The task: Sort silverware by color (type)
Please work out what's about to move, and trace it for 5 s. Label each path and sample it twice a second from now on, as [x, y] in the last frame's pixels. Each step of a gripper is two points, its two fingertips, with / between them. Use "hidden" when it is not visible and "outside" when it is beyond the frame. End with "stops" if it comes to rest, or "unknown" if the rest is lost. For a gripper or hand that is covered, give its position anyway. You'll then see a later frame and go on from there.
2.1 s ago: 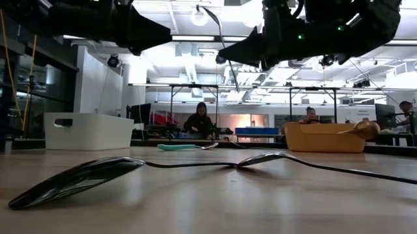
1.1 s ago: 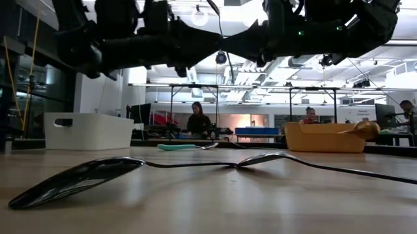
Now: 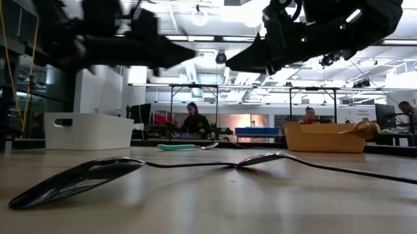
metal spoon with shiny green handle: [191, 55] [153, 58] [149, 42] [149, 43] [149, 50] [125, 58] [106, 84] hidden hidden hidden hidden
robot's left gripper: [195, 54]/[195, 54] [158, 54]/[158, 54] [153, 32]/[153, 32] [152, 32]/[152, 32] [153, 41]/[153, 41] [140, 61]/[140, 61] [98, 96]/[98, 96] [99, 127]/[99, 127] [107, 112]/[112, 114] [164, 55]/[168, 48] [171, 54]/[172, 49]
robot's right gripper: [226, 64]/[228, 67] [230, 69]/[233, 71] [262, 51]/[261, 57] [237, 72]/[236, 76] [237, 66]/[235, 71] [237, 65]/[235, 70] [238, 67]/[236, 73] [238, 66]/[235, 72] [238, 69]/[236, 74] [238, 68]/[236, 73] [236, 59]/[234, 65]

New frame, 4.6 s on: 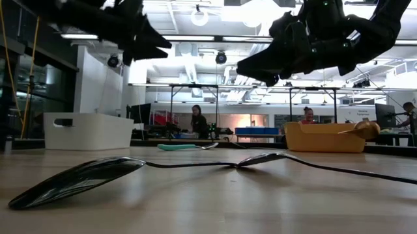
utensil with teal plastic handle: [186, 147] [186, 147] [186, 147] [186, 147] [186, 147] [181, 137] [172, 83] [164, 43] [163, 35] [178, 38] [200, 44]
robot's left gripper: [168, 55]/[171, 47] [171, 57]/[173, 52] [175, 60]/[178, 55] [185, 117]/[193, 116] [179, 147]/[187, 148] [174, 143]/[176, 143] [180, 88]/[182, 88] [166, 36]/[166, 33] [165, 34]/[166, 32] [185, 39]/[185, 37] [205, 40]/[205, 38]
robot's right gripper: [237, 66]/[235, 72] [236, 59]/[234, 65] [236, 57]/[234, 63] [236, 55]/[234, 62] [236, 56]/[234, 62] [236, 57]/[234, 64] [237, 59]/[234, 65] [235, 41]/[233, 50] [236, 37]/[233, 45] [213, 23]/[212, 32] [203, 22]/[204, 32]

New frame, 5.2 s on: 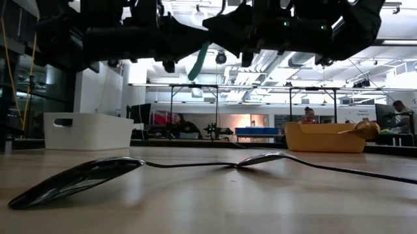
utensil with teal plastic handle: [206, 43] [211, 45] [219, 48] [227, 52] hidden hidden hidden hidden hidden hidden hidden
robot's left gripper: [212, 39]/[212, 37] [213, 42]/[213, 39] [179, 46]/[180, 37] [159, 30]/[155, 18] [159, 31]/[156, 19] [160, 33]/[156, 21] [160, 37]/[157, 26] stops
robot's right gripper: [203, 24]/[204, 34] [204, 29]/[204, 31] [215, 45]/[216, 46] [231, 24]/[231, 27] outside outside outside outside outside outside outside

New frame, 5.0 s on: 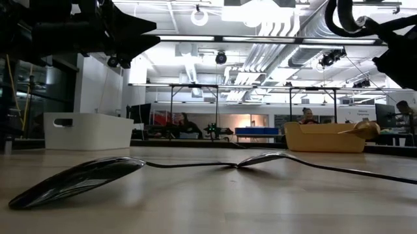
silver metal spoon: hidden hidden [414, 175] [410, 170] [408, 168] [402, 166] [381, 162] [356, 160] stops
robot's right gripper: outside outside outside outside outside outside [390, 163]/[395, 160] [339, 149]/[342, 144] [317, 143]/[319, 137] [312, 140]/[312, 135] [315, 140]/[314, 134]

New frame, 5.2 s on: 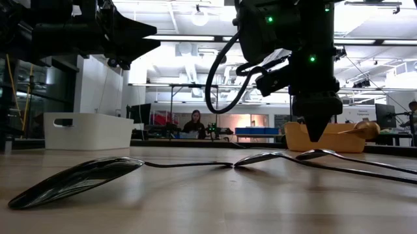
robot's right gripper: [315, 139]/[315, 134] [312, 113]/[313, 109] [304, 104]/[307, 107] [312, 135]/[317, 139] [329, 143]/[337, 143] [341, 158]/[349, 155] [345, 163]/[353, 160] [355, 171]/[359, 170] [351, 169]/[351, 169] [350, 169]/[350, 169] [307, 126]/[307, 126]

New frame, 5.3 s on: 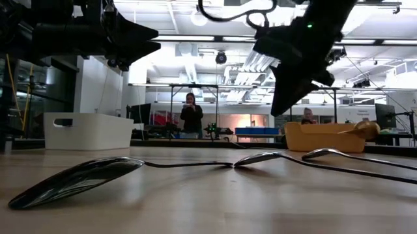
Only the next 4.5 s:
silver metal spoon: [358, 159] [358, 159] [358, 159] [358, 159] [314, 128] [269, 97] [225, 66] [204, 42] [204, 42] [190, 46]
robot's left gripper: [161, 45]/[159, 35] [161, 46]/[159, 35] [161, 46]/[159, 35] [161, 46]/[159, 35] [157, 30]/[153, 16] [147, 5]/outside [166, 36]/[162, 24] [197, 62]/[197, 50] [220, 57]/[219, 45] [212, 68]/[212, 68]
robot's right gripper: [275, 115]/[275, 115] [338, 126]/[340, 126] [336, 155]/[352, 156] [339, 169]/[350, 168] [310, 128]/[311, 128] [259, 77]/[259, 77] [213, 52]/[213, 52] [195, 28]/[195, 28] [195, 26]/[195, 27] [197, 37]/[199, 42]

